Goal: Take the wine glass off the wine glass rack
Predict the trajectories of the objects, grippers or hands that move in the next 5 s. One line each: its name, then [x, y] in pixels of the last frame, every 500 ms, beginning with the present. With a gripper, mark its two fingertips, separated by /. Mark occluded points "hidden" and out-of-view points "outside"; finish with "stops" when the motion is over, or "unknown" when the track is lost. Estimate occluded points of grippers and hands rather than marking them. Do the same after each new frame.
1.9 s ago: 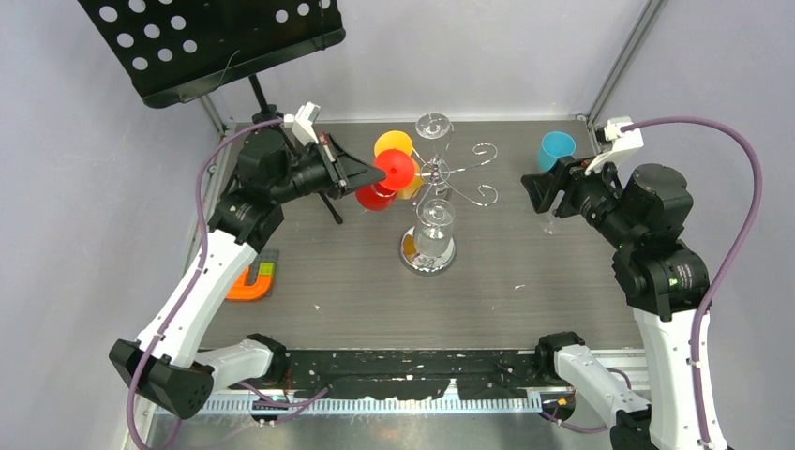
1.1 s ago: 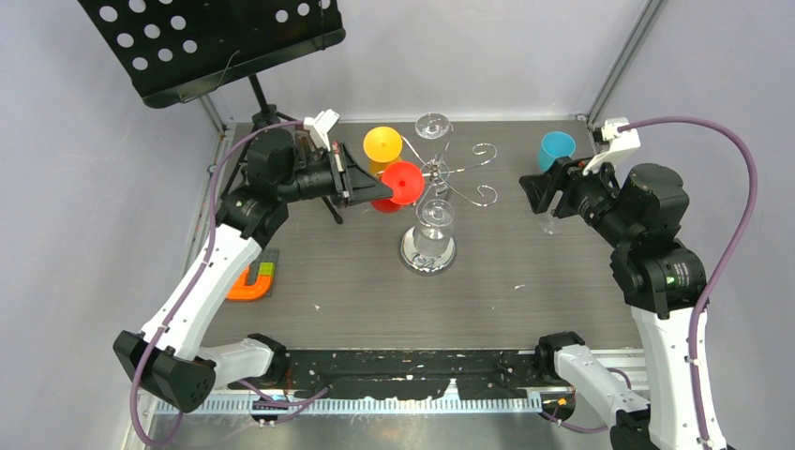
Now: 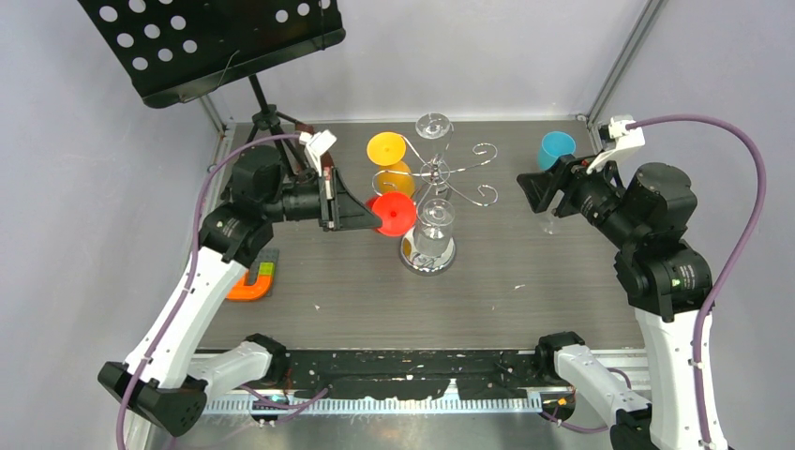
red wine glass: [390, 214] [381, 238] [373, 264] [359, 307] [358, 352] [359, 351] [359, 351] [359, 351] [359, 351] [356, 335] [353, 319]
robot's left gripper: [381, 222]/[381, 222] [371, 247]/[371, 247] [366, 283]/[367, 283] [353, 296]/[353, 296] [354, 303]/[354, 303] [349, 296]/[359, 312] [337, 312]/[358, 323] [344, 332]/[360, 336] [352, 336]/[356, 337] [357, 337]/[357, 337] [352, 321]/[352, 321]
robot's right gripper: [520, 176]/[546, 171] [499, 192]/[522, 182] [461, 233]/[477, 215] [439, 270]/[453, 252] [423, 279]/[439, 264] [427, 282]/[444, 268] [430, 293]/[448, 279] [432, 294]/[450, 279] stops

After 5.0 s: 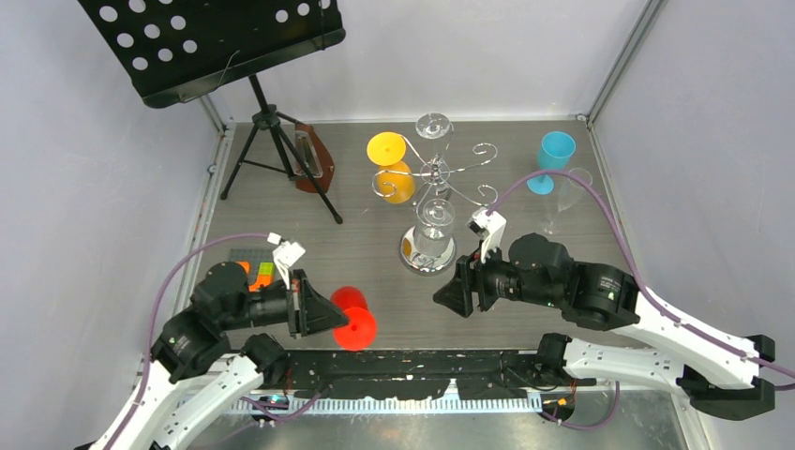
red wine glass: [353, 317] [339, 288] [326, 268] [317, 255] [309, 246] [308, 242] [301, 238] [310, 242] [352, 233] [407, 226] [425, 242]
robot's left gripper: [349, 318]/[349, 318] [336, 305]/[336, 306] [329, 300]/[329, 300] [323, 294]/[324, 294] [319, 289]/[320, 289] [320, 285]/[320, 285] [323, 285]/[323, 285] [326, 274]/[338, 307] [335, 268]/[351, 309] [343, 258]/[358, 292] [340, 235]/[355, 253]
robot's right gripper: [435, 297]/[450, 283] [403, 309]/[419, 293] [370, 286]/[390, 272] [332, 272]/[355, 259] [311, 270]/[335, 258] [308, 274]/[327, 265] [310, 273]/[313, 271] [323, 276]/[326, 275] [365, 268]/[368, 266] [425, 258]/[428, 254] [452, 265]/[454, 260]

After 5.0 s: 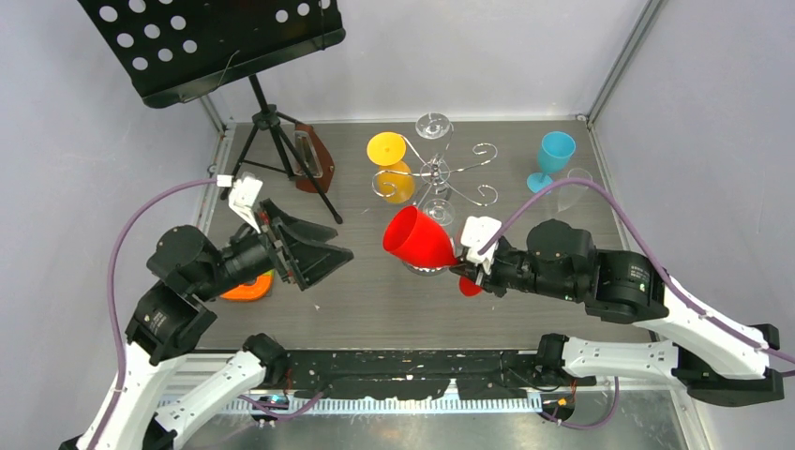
red wine glass: [426, 244] [411, 253] [382, 253] [371, 253] [367, 260] [352, 267] [326, 260] [311, 245] [313, 235] stops
robot's left gripper: [338, 233]/[353, 249] [336, 238]/[352, 240] [338, 249]/[352, 250] [340, 258]/[345, 259] [342, 261]/[342, 261] [325, 265]/[325, 265] [295, 257]/[295, 257] [289, 239]/[289, 239] [293, 229]/[293, 229] [292, 224]/[292, 224] [284, 224]/[301, 223]
robot's right gripper: [452, 266]/[454, 261] [440, 262]/[441, 256] [411, 255]/[412, 250] [404, 255]/[404, 250] [402, 256]/[402, 249] [428, 263]/[437, 227] [424, 256]/[444, 219] [432, 263]/[454, 233] [443, 274]/[463, 247] [444, 280]/[463, 253] [444, 281]/[463, 253]

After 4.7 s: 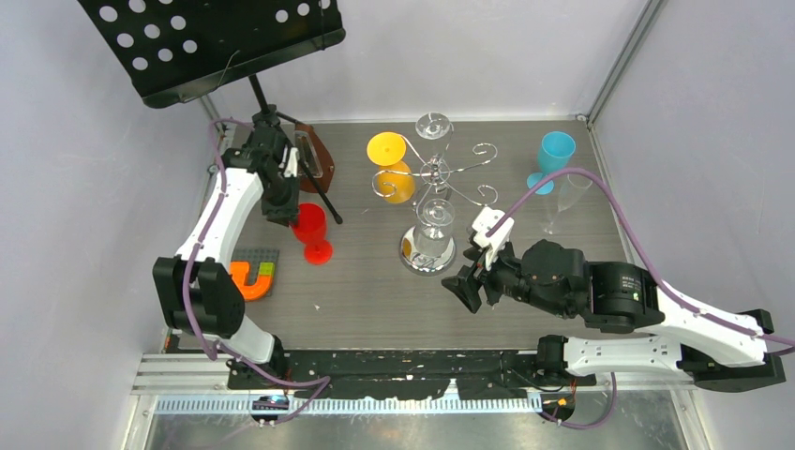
yellow wine glass: [391, 168] [391, 168] [391, 168] [391, 168] [391, 168] [391, 168] [389, 166] [386, 163] [386, 158] stops
robot's left gripper: [290, 225]/[296, 225] [276, 218]/[302, 216] [287, 188]/[317, 183] [324, 160]/[344, 147] [353, 164]/[366, 148] [367, 157]/[375, 146] [375, 155]/[378, 151] [377, 153]/[377, 152] [376, 138]/[376, 138] [377, 129]/[377, 129] [381, 137]/[381, 137]

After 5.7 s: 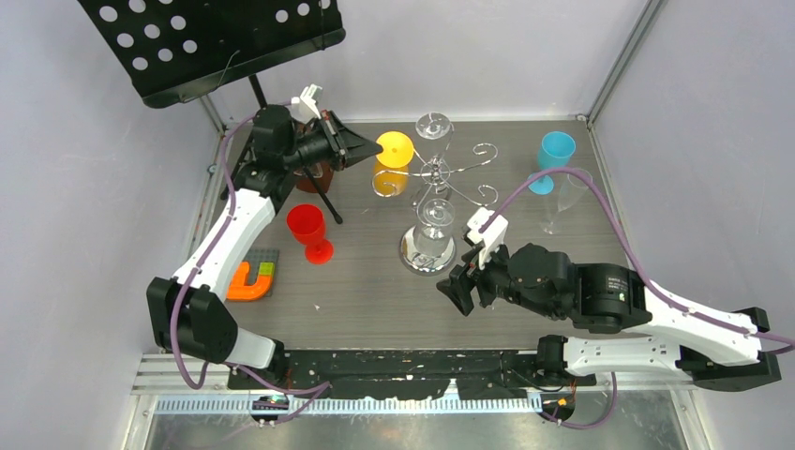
yellow wine glass: [393, 164] [393, 163] [393, 158] [386, 160] [387, 163] [387, 162] [385, 158] [385, 147] [398, 145] [393, 157] [371, 161]
robot's left gripper: [381, 148]/[381, 148] [382, 148]/[382, 148] [383, 143]/[383, 143] [388, 142]/[388, 142] [390, 149]/[390, 148] [391, 150]/[391, 150] [390, 148]/[390, 148] [384, 135]/[384, 135] [399, 133]/[399, 133] [398, 153]/[398, 153] [376, 155]/[376, 155]

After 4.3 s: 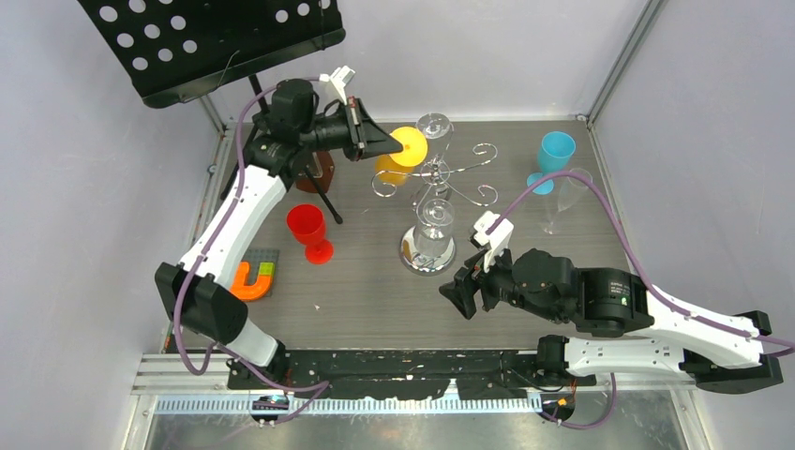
yellow wine glass: [400, 155] [378, 160] [349, 167] [341, 200] [341, 239] [344, 255] [344, 251] [340, 242] [341, 238] [340, 235] [348, 237]
robot's left gripper: [401, 146]/[401, 146] [389, 158]/[389, 158] [350, 160]/[350, 160] [336, 204]/[336, 204] [344, 264]/[344, 264] [349, 289]/[349, 289] [352, 293]/[352, 293] [355, 290]/[355, 290] [363, 293]/[363, 293] [361, 289]/[361, 289] [350, 270]/[370, 307]
robot's right gripper: [441, 288]/[464, 263] [439, 289]/[462, 264] [437, 285]/[462, 259] [463, 273]/[490, 248] [449, 273]/[476, 249] [412, 275]/[441, 251] [374, 267]/[404, 248] [345, 275]/[373, 258] [342, 277]/[361, 266] [347, 276]/[350, 275] [355, 272]/[358, 271]

